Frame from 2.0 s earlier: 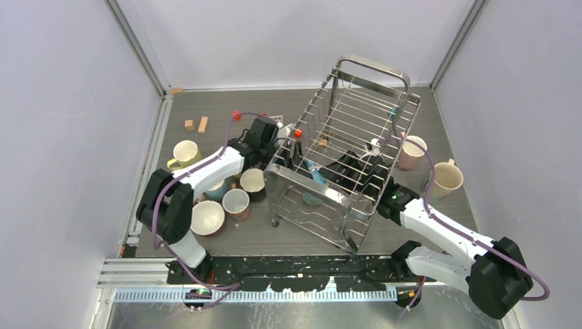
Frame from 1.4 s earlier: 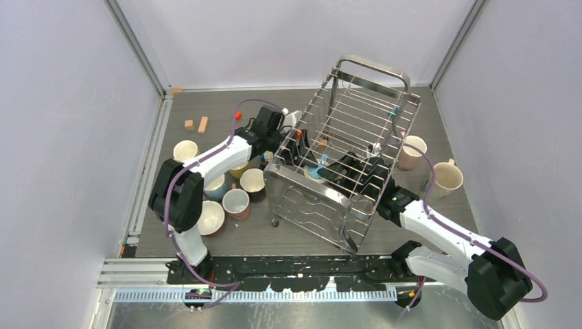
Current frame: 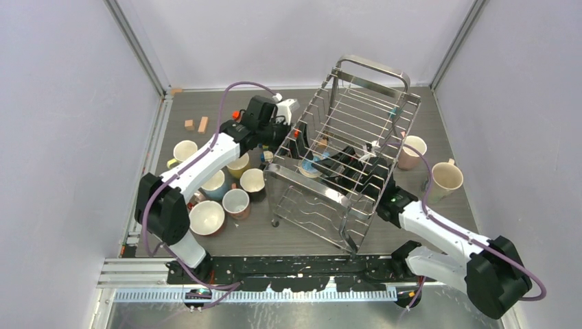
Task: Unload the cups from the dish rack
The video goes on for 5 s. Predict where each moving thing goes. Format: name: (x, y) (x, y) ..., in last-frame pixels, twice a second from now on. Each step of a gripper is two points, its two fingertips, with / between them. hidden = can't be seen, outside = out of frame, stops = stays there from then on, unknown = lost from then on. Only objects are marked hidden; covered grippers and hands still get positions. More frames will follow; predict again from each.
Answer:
blue butterfly mug with yellow interior: (313, 170) (314, 168) (315, 167) (315, 166) (315, 166) (315, 166) (315, 166) (316, 166) (318, 166) (319, 166) (325, 168)
robot's left gripper: (293, 153)/(313, 157) (297, 159)/(316, 166) (300, 161)/(319, 169) (301, 161)/(321, 169) (302, 161)/(322, 170) (299, 161)/(320, 171) (297, 162)/(318, 174) (301, 163)/(320, 176) (301, 163)/(320, 176) (303, 162)/(320, 175) (313, 163)/(326, 179)
robot's right gripper: (313, 165)/(323, 179) (325, 172)/(332, 182) (324, 176)/(331, 184) (324, 179)/(331, 187) (324, 179)/(331, 186) (324, 171)/(330, 179) (319, 160)/(325, 169) (320, 156)/(326, 167) (328, 155)/(332, 167) (327, 153)/(329, 166) (336, 156)/(337, 169)

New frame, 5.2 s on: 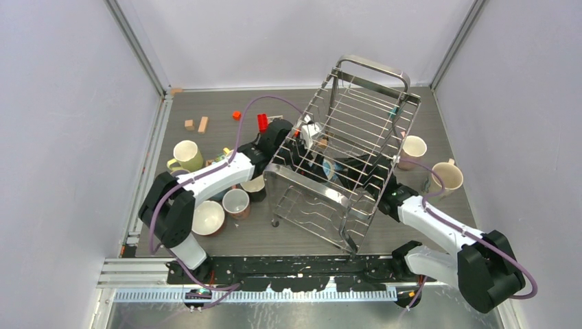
blue butterfly mug with yellow interior: (326, 169) (333, 171) (338, 173) (338, 174) (338, 174) (338, 174) (338, 174) (338, 174) (340, 174) (343, 176) (347, 176)
robot's left gripper: (315, 164)/(327, 180) (324, 164)/(333, 180) (327, 166)/(335, 181) (327, 168)/(335, 183) (326, 167)/(335, 181) (326, 167)/(336, 181) (326, 166)/(337, 179) (327, 166)/(337, 179) (328, 165)/(339, 177) (331, 164)/(343, 176) (321, 152)/(338, 160)
robot's right gripper: (336, 160)/(337, 171) (341, 164)/(344, 180) (354, 172)/(363, 187) (354, 175)/(368, 182) (356, 178)/(368, 182) (349, 180)/(361, 182) (351, 174)/(360, 175) (349, 173)/(359, 173) (351, 174)/(354, 174) (357, 178)/(358, 178) (365, 180)/(367, 180)

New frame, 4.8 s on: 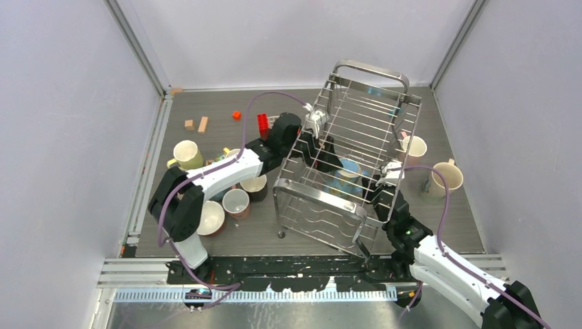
blue butterfly mug with yellow interior: (346, 177) (350, 173) (363, 169) (388, 170) (414, 166) (442, 159) (470, 152) (429, 121) (372, 85) (353, 74) (343, 68)
robot's left gripper: (327, 156)/(342, 166) (311, 148)/(327, 155) (297, 138)/(315, 141) (287, 129)/(306, 131) (285, 117)/(305, 119) (286, 102)/(306, 105) (288, 90)/(307, 96) (297, 72)/(317, 89) (305, 70)/(323, 93) (307, 60)/(323, 85) (312, 59)/(324, 78)
robot's right gripper: (365, 179)/(366, 179) (368, 178)/(370, 178) (385, 173)/(386, 173) (410, 178)/(412, 179) (436, 187)/(438, 188) (471, 184)/(473, 186) (495, 173)/(497, 175) (455, 124)/(457, 126) (381, 99)/(382, 101) (368, 85)/(369, 87) (350, 88)/(351, 90)

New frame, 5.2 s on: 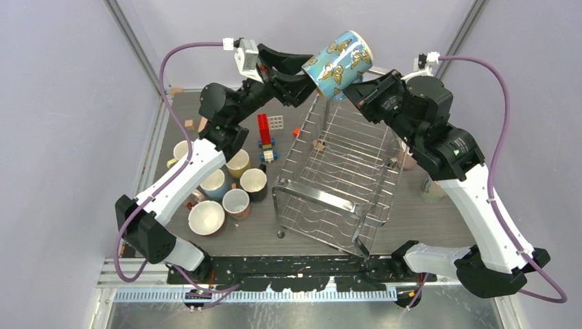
blue butterfly mug with yellow interior: (338, 65) (330, 64) (314, 55) (262, 63) (251, 104) (259, 123) (271, 132) (276, 145) (281, 151) (283, 156) (281, 163)
robot's left gripper: (315, 57)/(324, 73) (317, 57)/(318, 59) (299, 52)/(301, 53) (246, 65)/(248, 65) (220, 117)/(222, 116) (246, 124)/(248, 124) (258, 132)/(261, 132) (268, 145)/(270, 145) (270, 150)/(272, 151) (272, 157)/(274, 157) (270, 163)/(272, 163)
robot's right gripper: (345, 88)/(346, 89) (337, 89)/(338, 91) (336, 73)/(350, 94) (370, 90)/(386, 104) (393, 120)/(413, 129) (419, 143)/(438, 150) (425, 150)/(445, 158) (422, 154)/(443, 162) (420, 158)/(441, 166) stops

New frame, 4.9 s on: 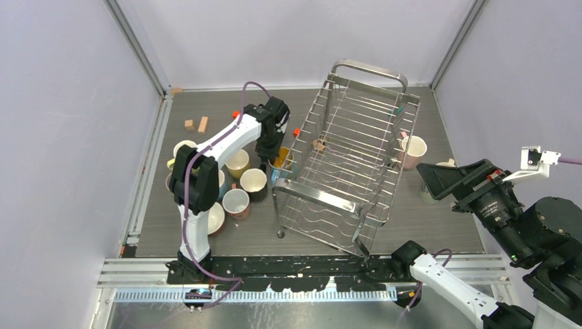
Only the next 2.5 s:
robot's left gripper: (271, 162)/(272, 163) (268, 161)/(275, 163) (264, 150)/(280, 154) (249, 129)/(277, 132) (222, 116)/(253, 121) (206, 130)/(236, 137)
robot's right gripper: (418, 162)/(439, 170) (418, 162)/(439, 170) (417, 161)/(438, 169) (415, 159)/(437, 167) (407, 147)/(428, 155) (409, 142)/(428, 148)

